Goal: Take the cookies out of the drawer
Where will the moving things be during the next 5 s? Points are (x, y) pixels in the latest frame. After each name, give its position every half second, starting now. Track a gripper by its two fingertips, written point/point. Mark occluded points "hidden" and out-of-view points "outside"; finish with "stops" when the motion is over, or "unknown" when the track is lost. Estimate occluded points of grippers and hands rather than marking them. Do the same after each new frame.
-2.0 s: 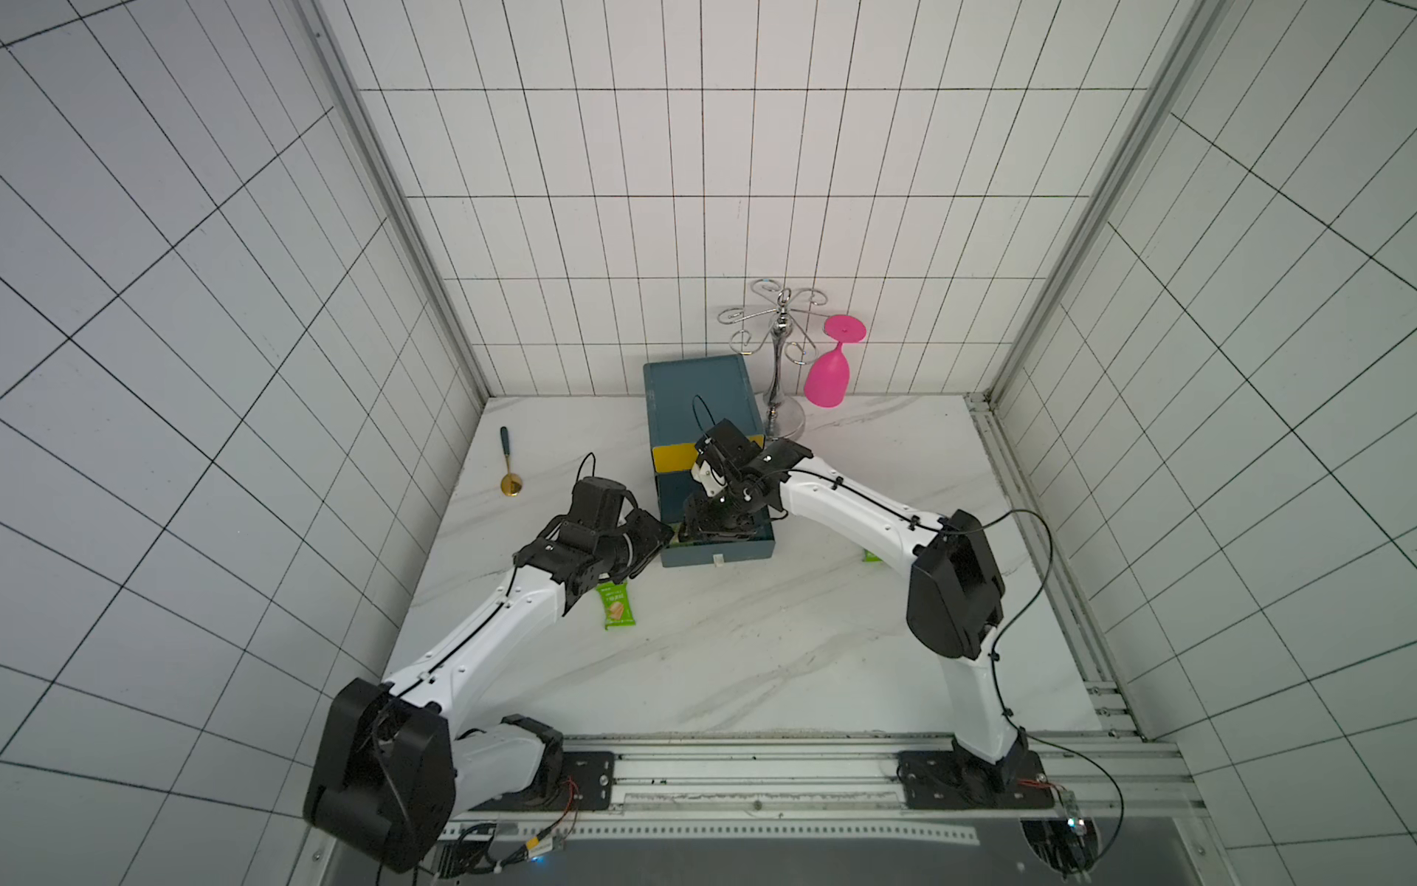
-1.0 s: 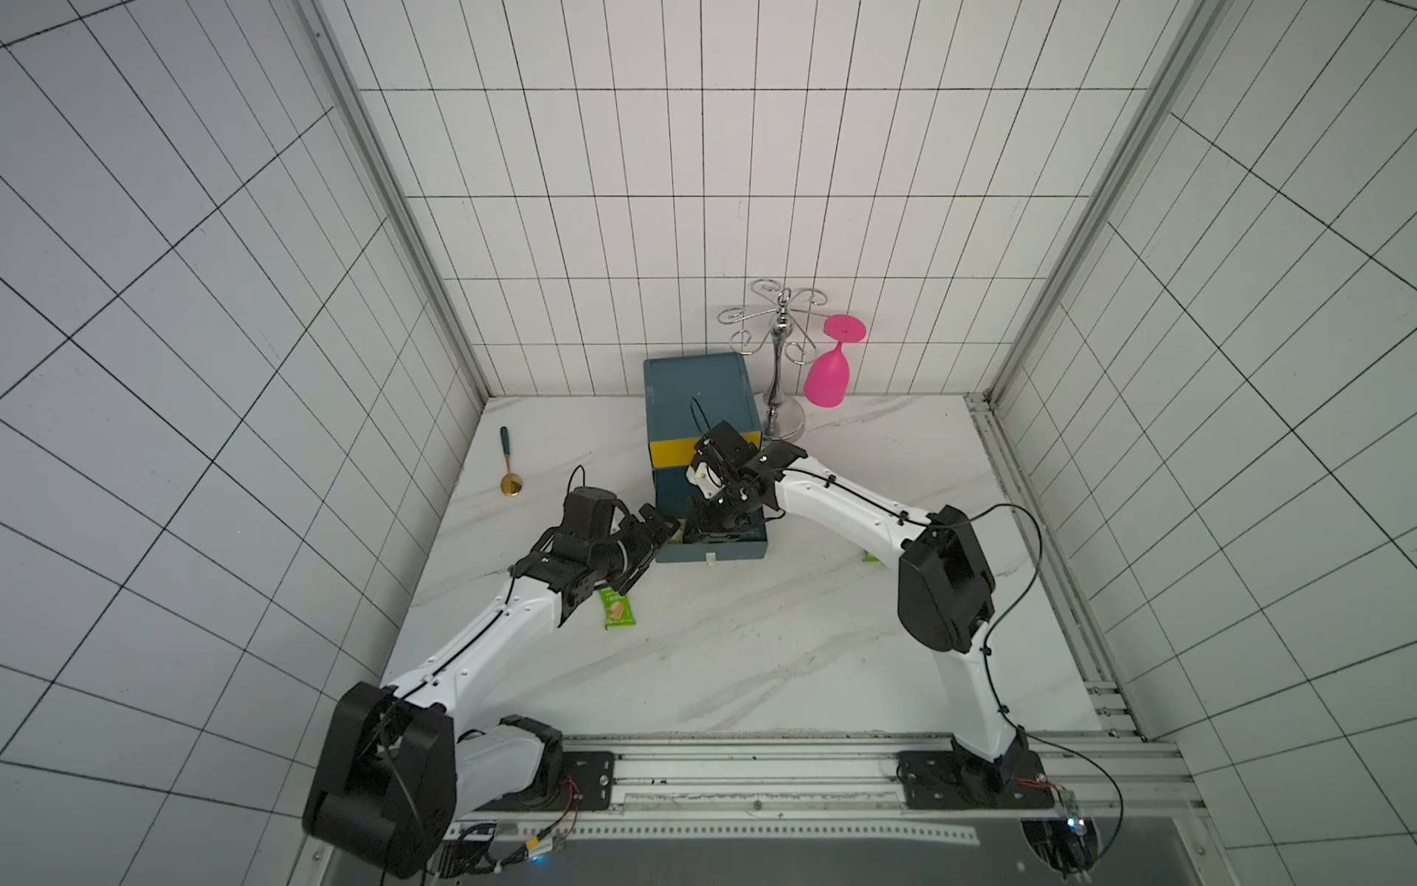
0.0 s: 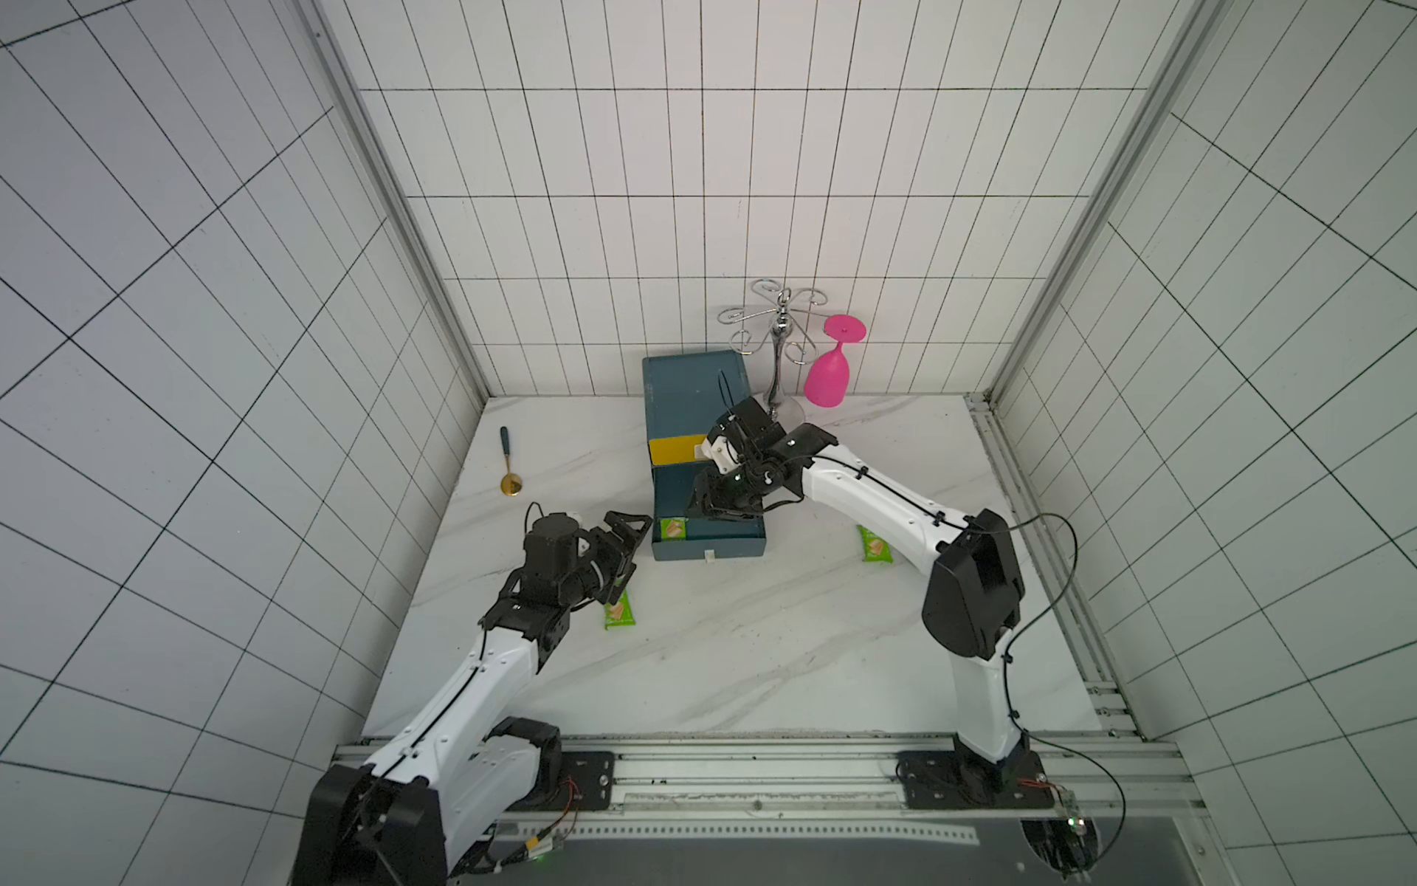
robot's left gripper: (633, 562)/(649, 519) (641, 551)/(646, 531) (649, 536)/(650, 535) stops

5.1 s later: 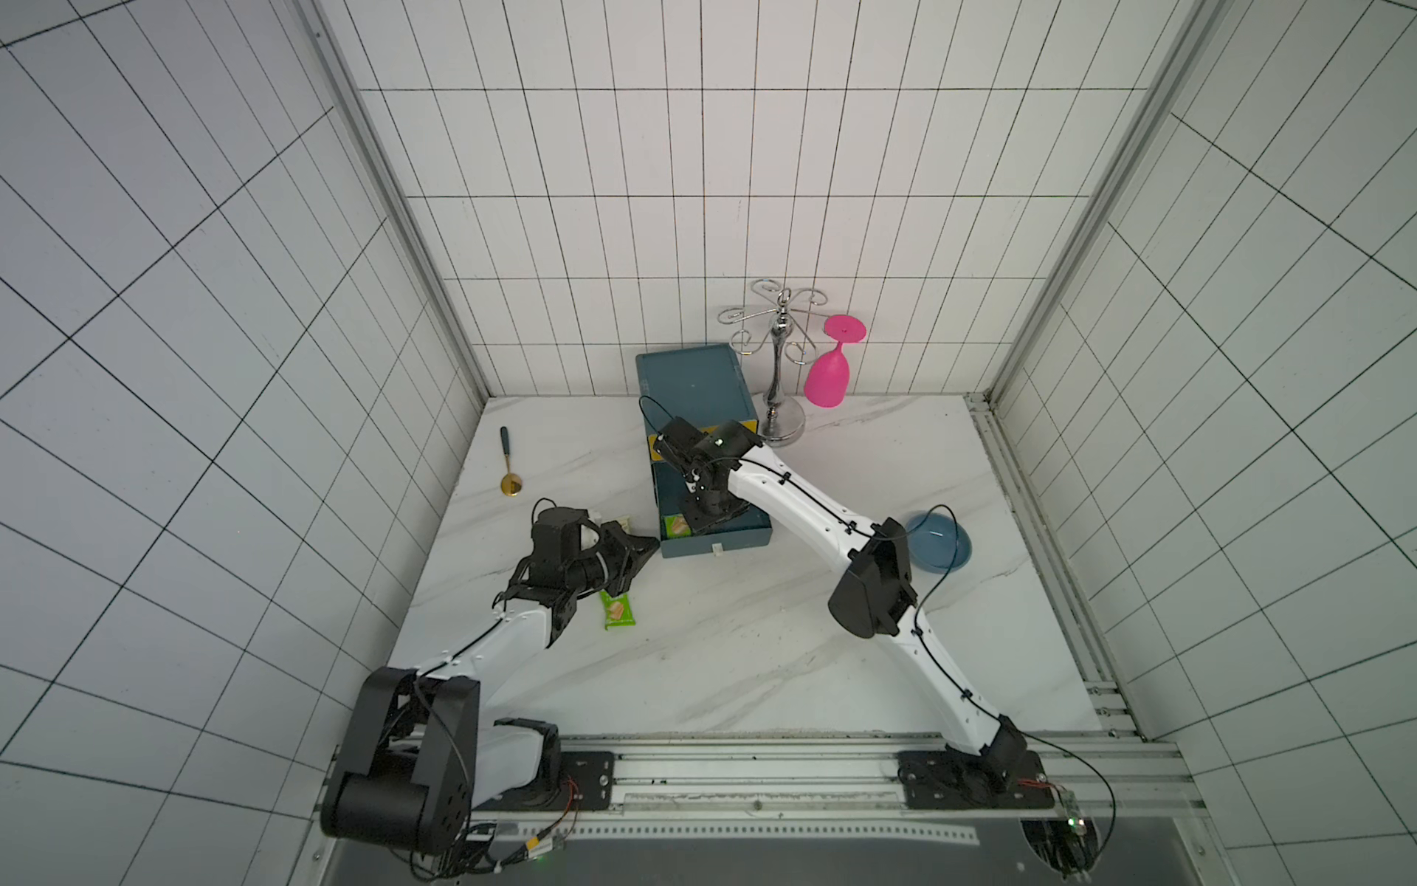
green cookie packet: (677, 527) (681, 527) (684, 527) hidden (711, 525) (708, 525) (709, 525) (710, 525) (711, 518) (751, 494) (846, 521)
robot's right gripper: (698, 527)/(725, 513) (680, 520)/(712, 507) (670, 536)/(706, 522) (684, 534)/(719, 515) (704, 521)/(739, 501) (694, 510)/(731, 496) (687, 528)/(723, 515) (694, 534)/(720, 524) (698, 509)/(717, 503) (740, 480)/(760, 476) (836, 511)/(857, 511)

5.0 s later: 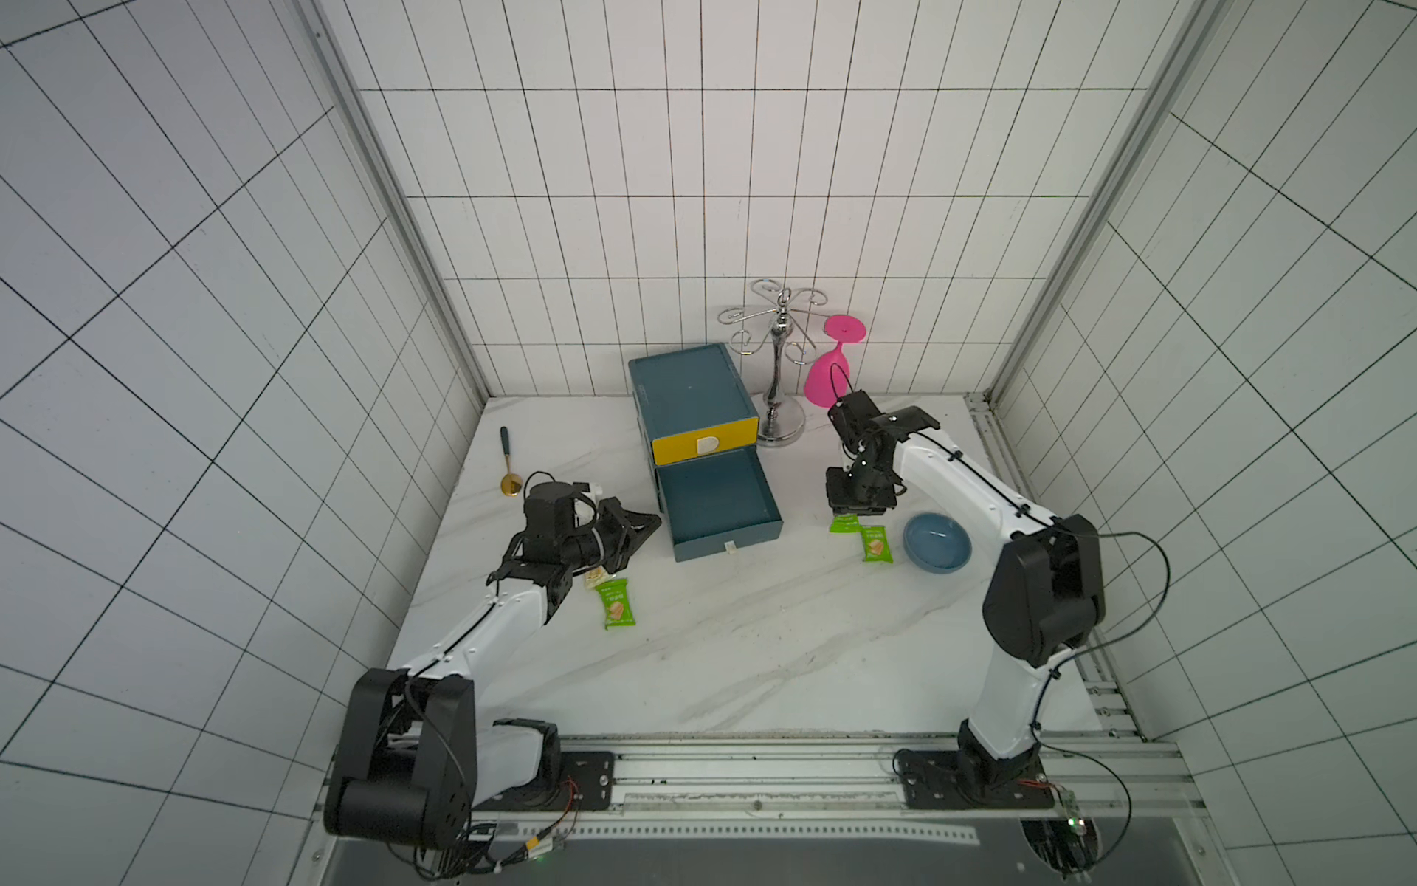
teal middle drawer: (717, 503) (717, 503) (717, 503) (718, 502) (721, 493) (714, 472) (705, 462) (699, 459) stops
robot's left gripper: (657, 518)/(657, 518) (633, 443)/(638, 431) (668, 377)/(682, 368) (680, 403)/(694, 398) (686, 413)/(699, 411) (690, 414)/(702, 413) (689, 415)/(698, 413) (685, 424)/(693, 423) (688, 432)/(695, 429) (666, 420)/(682, 412) (660, 419)/(676, 407)
robot's right gripper: (836, 511)/(857, 511) (825, 507)/(859, 513) (774, 566)/(775, 567) (758, 545)/(759, 546) (751, 529)/(752, 530) (734, 495)/(735, 495) (718, 487)/(719, 487) (710, 456)/(711, 459) (709, 465)/(714, 479) (708, 472)/(713, 489) (700, 459)/(705, 477)

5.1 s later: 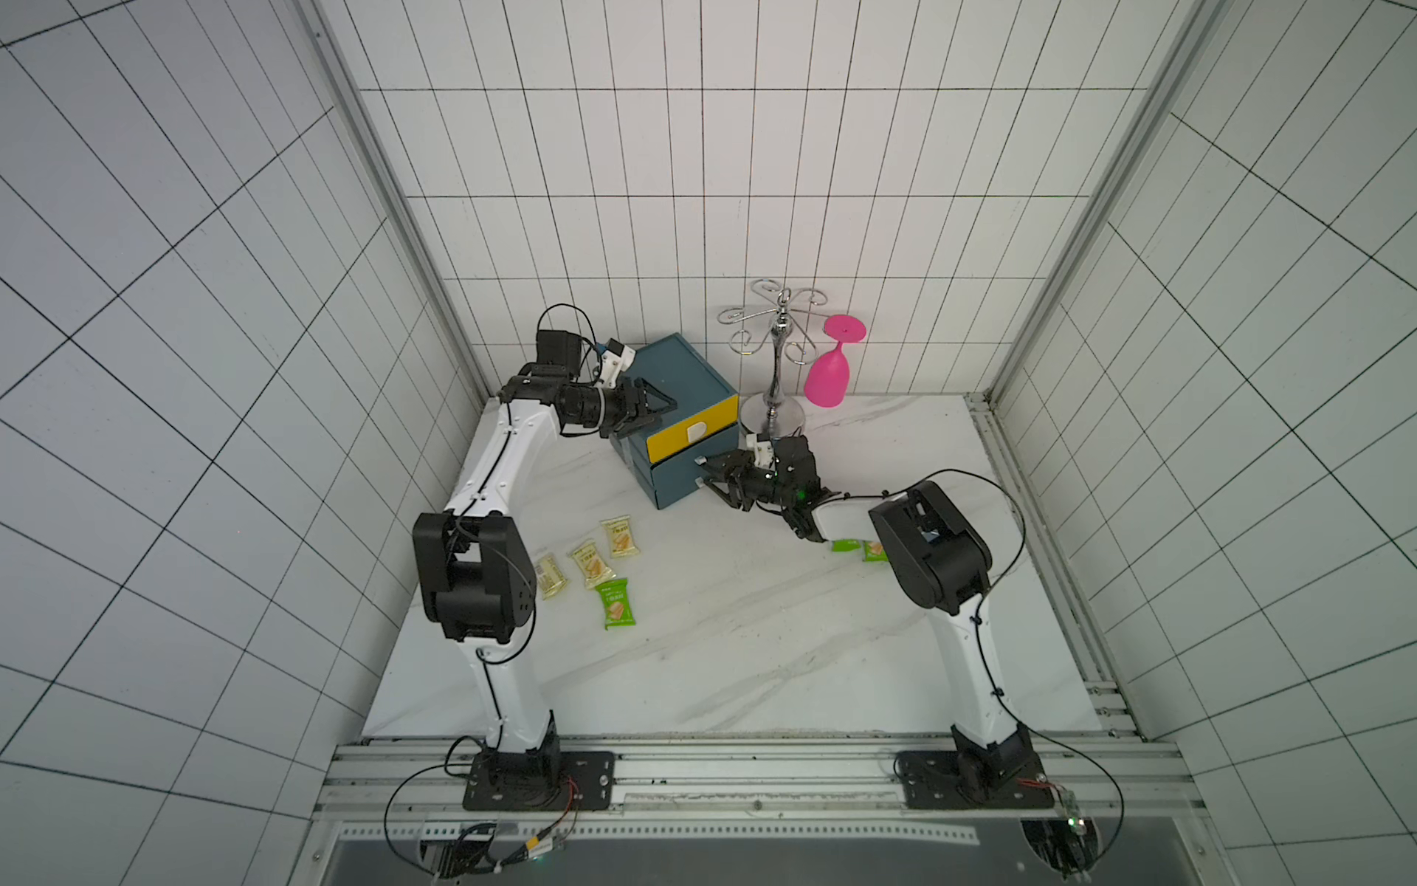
robot's left gripper: (659, 419)/(675, 406) (640, 409)/(653, 389) (590, 368)/(604, 349) (586, 369)/(601, 351) (616, 361)/(627, 346) (609, 375)/(618, 364) (602, 385)/(612, 372) (595, 389)/(606, 371) (586, 386)/(600, 362) (634, 346)/(654, 327) (663, 396)/(684, 381)
robot's right gripper: (699, 461)/(705, 478) (696, 478)/(702, 495) (695, 481)/(697, 490) (690, 458)/(692, 466) (686, 441)/(689, 448) (682, 459)/(685, 466) (682, 459)/(685, 467) (679, 462)/(684, 474) (665, 482)/(673, 498) (709, 505)/(717, 524) (714, 465)/(719, 482)

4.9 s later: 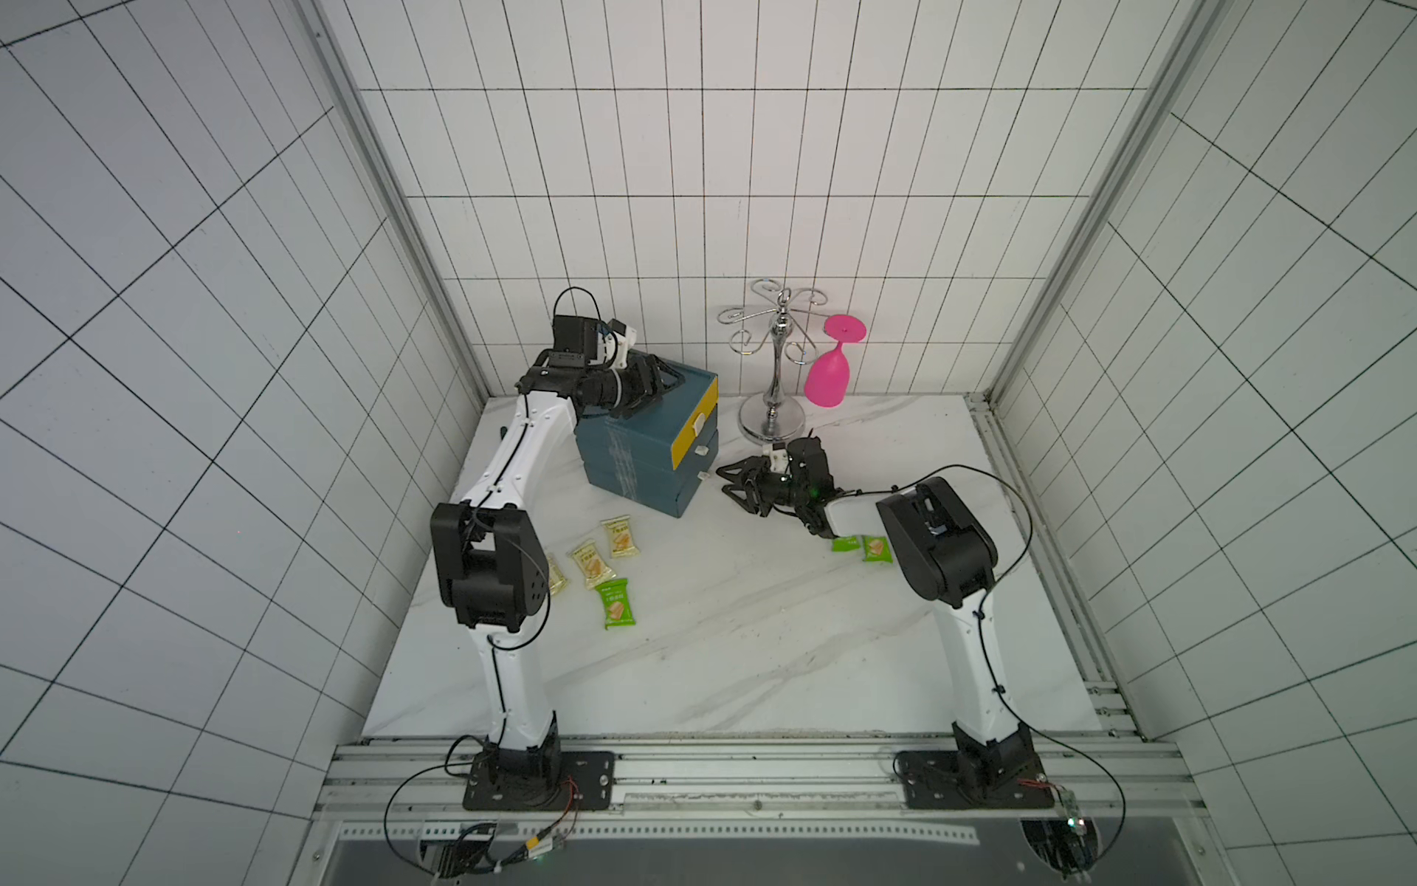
teal bottom drawer: (691, 478) (691, 478) (691, 478) (693, 478) (700, 480) (711, 485) (724, 491) stops
black cookie packet: hidden hidden hidden hidden (697, 494) (710, 503) (727, 516) stops
black cookie packet: hidden hidden hidden hidden (713, 463) (727, 471) (747, 483) (751, 485) (751, 485) (751, 485) hidden
robot's right gripper: (717, 470)/(722, 487) (707, 460)/(712, 476) (698, 470)/(701, 482) (701, 477)/(701, 478) (716, 485)/(716, 486) (750, 507)/(751, 508) (760, 518)/(761, 521) (770, 485)/(785, 500) (749, 495)/(774, 492) (734, 513)/(759, 502) (730, 525)/(758, 509)

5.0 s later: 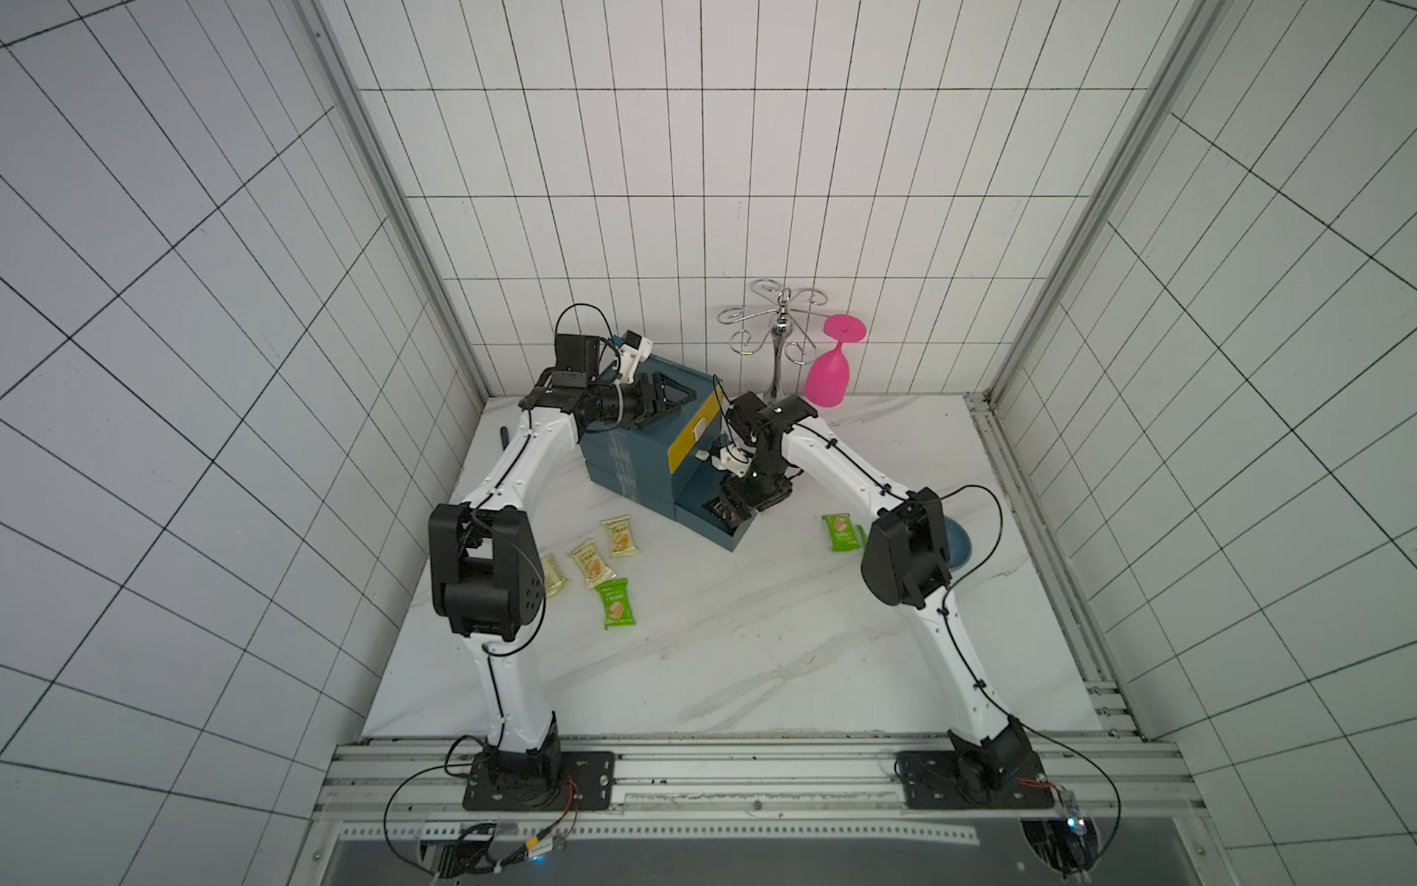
black cookie packet: (724, 514) (722, 512) (729, 514) (734, 517) (742, 518) (745, 499) (806, 482) (858, 483) (868, 487) (868, 487) hidden
robot's right gripper: (730, 525)/(758, 509) (723, 498)/(752, 480) (720, 519)/(745, 499) (723, 525)/(746, 502) (731, 522)/(744, 510) (733, 506)/(746, 498) (784, 461)/(799, 458) (855, 486)/(881, 487) (799, 452)/(833, 444) (752, 485)/(779, 473) (740, 478)/(764, 466)

